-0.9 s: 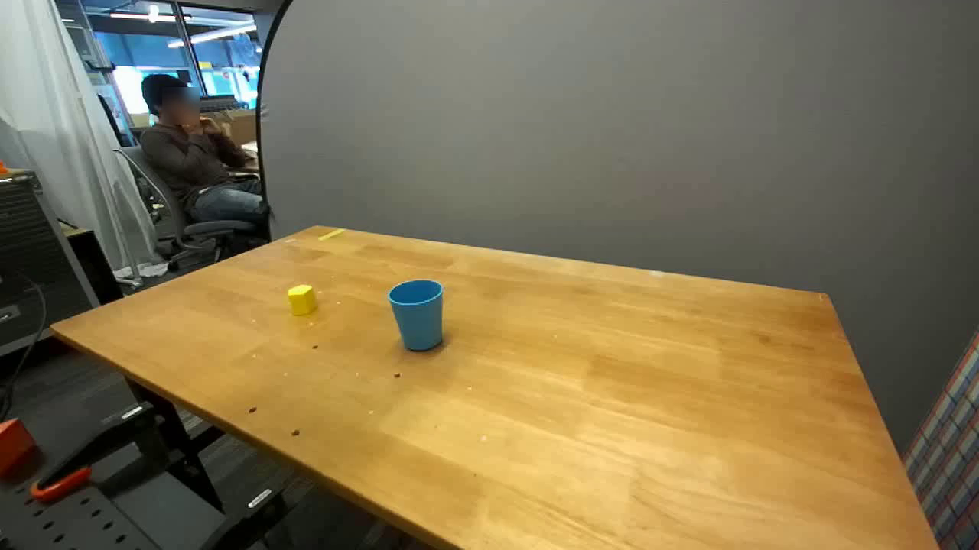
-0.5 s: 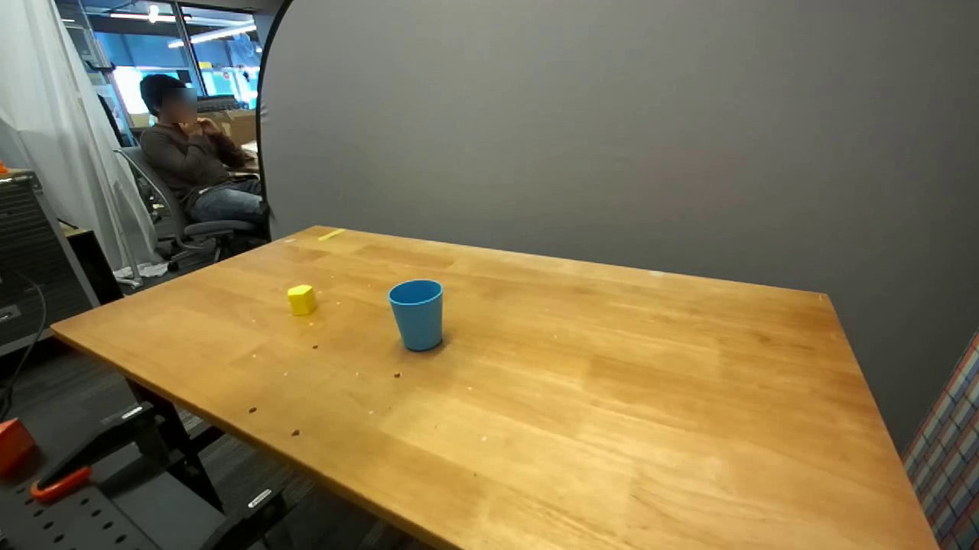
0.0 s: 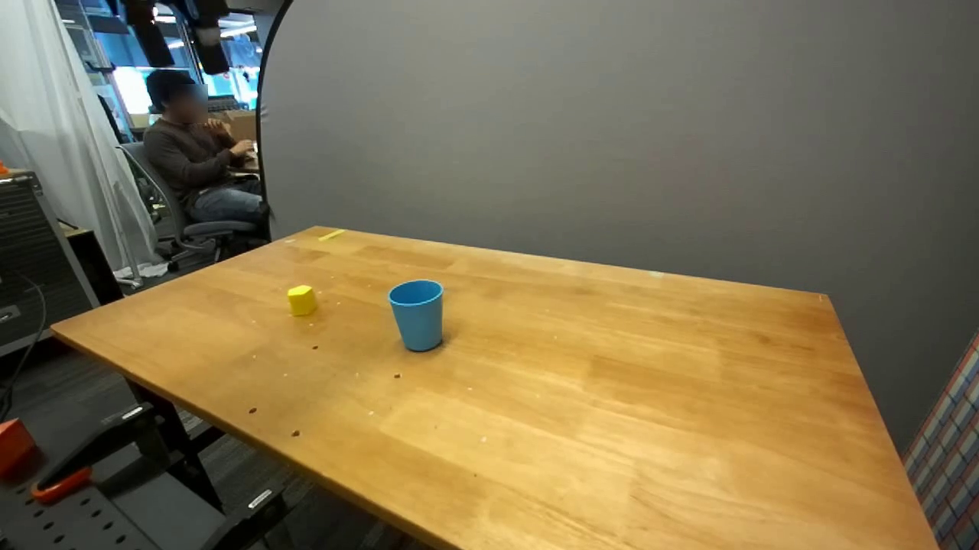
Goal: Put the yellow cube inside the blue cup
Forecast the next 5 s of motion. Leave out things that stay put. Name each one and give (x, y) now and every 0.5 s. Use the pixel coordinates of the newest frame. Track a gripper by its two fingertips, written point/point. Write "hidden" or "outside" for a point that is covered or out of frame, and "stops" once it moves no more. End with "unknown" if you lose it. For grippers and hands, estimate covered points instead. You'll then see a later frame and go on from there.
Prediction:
yellow cube: (301, 299) (301, 299) (301, 299) (301, 299) (301, 299) (302, 300) (307, 303) (330, 262) (364, 218) (378, 239) (387, 260)
gripper: (220, 75)/(169, 71) (237, 190)/(189, 182) (264, 234)/(219, 229) (294, 260)/(253, 261) (308, 292)/(270, 290) (328, 300)/(294, 297) (319, 309)/(304, 307) (345, 276)/(331, 275) (383, 214)/(372, 216) (400, 245)/(390, 246) (403, 268)/(393, 266)

